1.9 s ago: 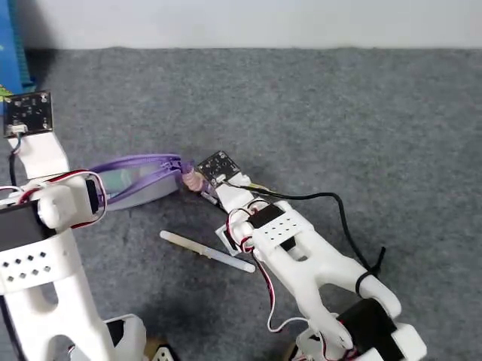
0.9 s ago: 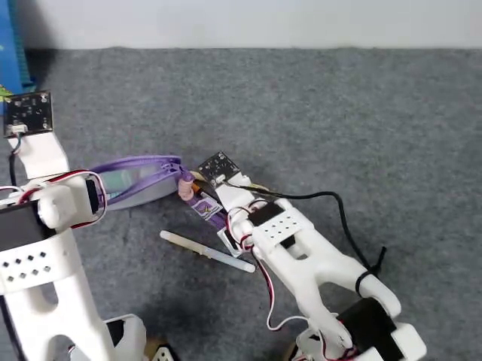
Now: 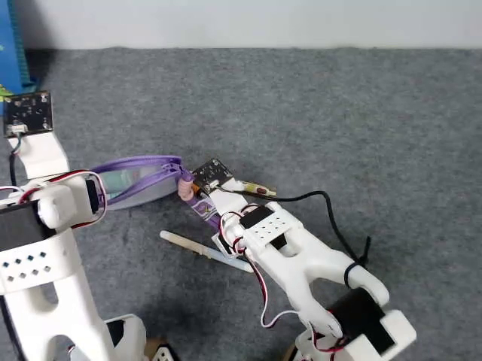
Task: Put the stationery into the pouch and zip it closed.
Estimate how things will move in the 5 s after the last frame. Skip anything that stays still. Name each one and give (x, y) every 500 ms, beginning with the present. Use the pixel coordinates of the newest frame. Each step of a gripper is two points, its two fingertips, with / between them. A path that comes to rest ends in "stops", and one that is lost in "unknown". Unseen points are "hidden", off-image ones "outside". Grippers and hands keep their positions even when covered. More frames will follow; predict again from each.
purple zipper pouch: (134, 183) (134, 183) (134, 183) (134, 183) (134, 183) (135, 185) (135, 187) (136, 189) (128, 188) stops
mint green highlighter: hidden hidden (223, 214) (181, 201) (128, 184) (126, 188) (124, 192) (122, 196) (115, 196) stops
pastel white pen: (207, 251) (207, 251) (207, 251) hidden hidden hidden hidden (206, 253) (206, 253) (222, 245) (242, 236)
left gripper: (89, 195)/(92, 188) (89, 195)/(92, 188) (89, 195)/(92, 188) (89, 195)/(92, 188) (89, 195)/(92, 188) (89, 196)/(92, 189) (90, 197)/(93, 191) (90, 199)/(93, 192) (82, 199)/(85, 192) (80, 200)/(83, 194) (79, 202)/(82, 195)
right gripper: (230, 224)/(242, 213) (220, 221)/(236, 208) (211, 219)/(230, 204) (167, 206)/(187, 187) (116, 191)/(134, 168) (145, 186)/(165, 165) (173, 180)/(197, 162) (202, 174)/(228, 159) (214, 245)/(238, 227) (229, 251)/(248, 235) (243, 241)/(257, 229)

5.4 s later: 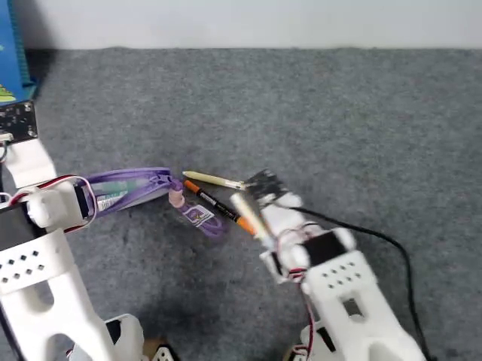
purple zipper pouch: (125, 192) (125, 192) (127, 194) (127, 194) (127, 194) (127, 194) (127, 194) (127, 194) (127, 194) (127, 201) (127, 204)
pastel white pen: (258, 228) (302, 237) hidden hidden hidden (294, 252) (247, 227) (201, 201) (151, 174) (127, 169) (114, 171)
right gripper: (255, 232)/(264, 225) (299, 241)/(309, 235) (290, 236)/(304, 229) (291, 237)/(303, 231) (292, 237)/(302, 232) (282, 234)/(292, 229) (229, 214)/(242, 204) (177, 194)/(192, 179) (125, 167)/(140, 150) (99, 162)/(113, 146) (84, 165)/(97, 149)

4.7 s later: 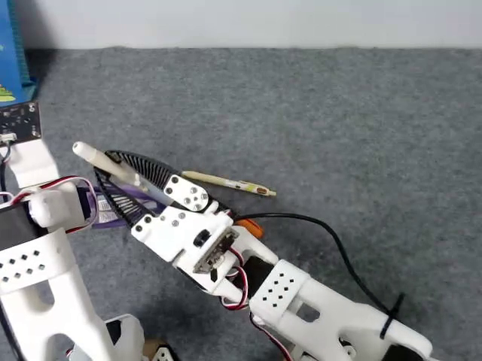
pastel white pen: (123, 174) (111, 173) (103, 176) (121, 154) (146, 125) (164, 103) (158, 110) (179, 131) (177, 123) (155, 182) (148, 192)
right gripper: (95, 168)/(107, 153) (79, 167)/(93, 150) (69, 170)/(84, 151) (91, 144)/(106, 127) (117, 110)/(132, 96) (138, 84)/(153, 72) (137, 85)/(153, 77) (164, 89)/(179, 86) (163, 87)/(178, 82) (127, 169)/(143, 153) (124, 189)/(140, 170)

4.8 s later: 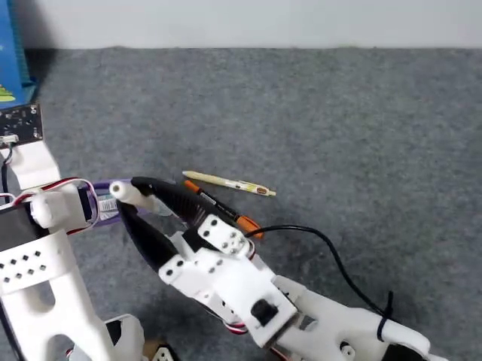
pastel white pen: (143, 200) (154, 180) (166, 160) (256, 111) (282, 151) (298, 175) hidden (304, 235) (302, 241) (298, 228) (262, 203)
right gripper: (118, 201)/(133, 180) (133, 171)/(151, 154) (148, 141)/(169, 127) (234, 72)/(255, 68) (265, 119)/(282, 116) (286, 170)/(299, 167) (289, 206)/(303, 201) (287, 210)/(305, 203) (285, 212)/(297, 207) (282, 199)/(293, 194) (247, 174)/(265, 164)

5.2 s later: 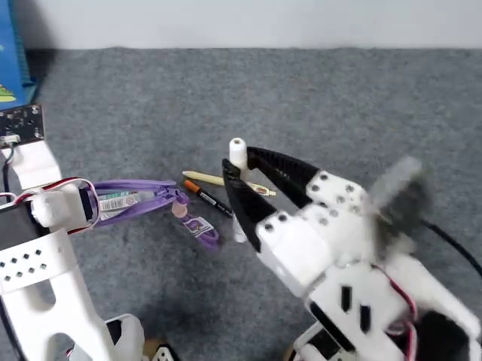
purple zipper pouch: (127, 202) (127, 202) (127, 202) (127, 202) (127, 203) (127, 203) (127, 203) (119, 202) (111, 202) stops
mint green highlighter: (119, 202) (119, 202) (119, 202) (119, 202) (119, 202) (119, 202) (119, 202) (111, 202) (103, 203) stops
pastel white pen: (239, 190) (196, 168) (170, 174) (144, 179) (123, 199) (119, 204) (119, 204) (110, 205) (102, 206) stops
left gripper: (82, 205)/(85, 199) (82, 205)/(85, 199) (82, 205)/(85, 199) (82, 205)/(85, 199) (83, 207)/(86, 200) (83, 207)/(86, 200) (83, 207)/(86, 200) (74, 207)/(77, 200) (67, 208)/(70, 202) stops
right gripper: (225, 161)/(247, 149) (202, 144)/(232, 137) (171, 155)/(196, 145) (140, 166)/(160, 154) (133, 171)/(160, 142) (194, 174)/(208, 162) (230, 156)/(241, 155) (227, 168)/(240, 166) (220, 184)/(237, 175) (215, 191)/(232, 177) (214, 193)/(227, 180)

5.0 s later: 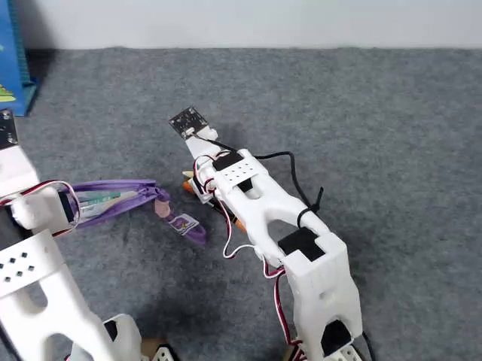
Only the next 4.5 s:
purple zipper pouch: (108, 202) (108, 203) (114, 202) (119, 201) stops
mint green highlighter: (99, 203) (99, 204) (106, 202) (110, 201) stops
pastel white pen: (99, 207) (99, 207) (106, 206) (111, 205) stops
yellow pen: (230, 183) (238, 199) (239, 205) (215, 214) (175, 215) (139, 180) (113, 177) (123, 202) (119, 204) (117, 205)
left gripper: (64, 209)/(67, 202) (64, 210)/(67, 203) (71, 208)/(74, 202) (75, 208)/(78, 201) stops
right gripper: (214, 193)/(227, 180) (225, 198)/(235, 189) (229, 202)/(238, 195) (201, 216)/(216, 204) (159, 218)/(174, 202) (123, 183)/(142, 165) (98, 178)/(111, 162) (101, 184)/(130, 145) (170, 188)/(198, 164) (224, 192)/(252, 180)

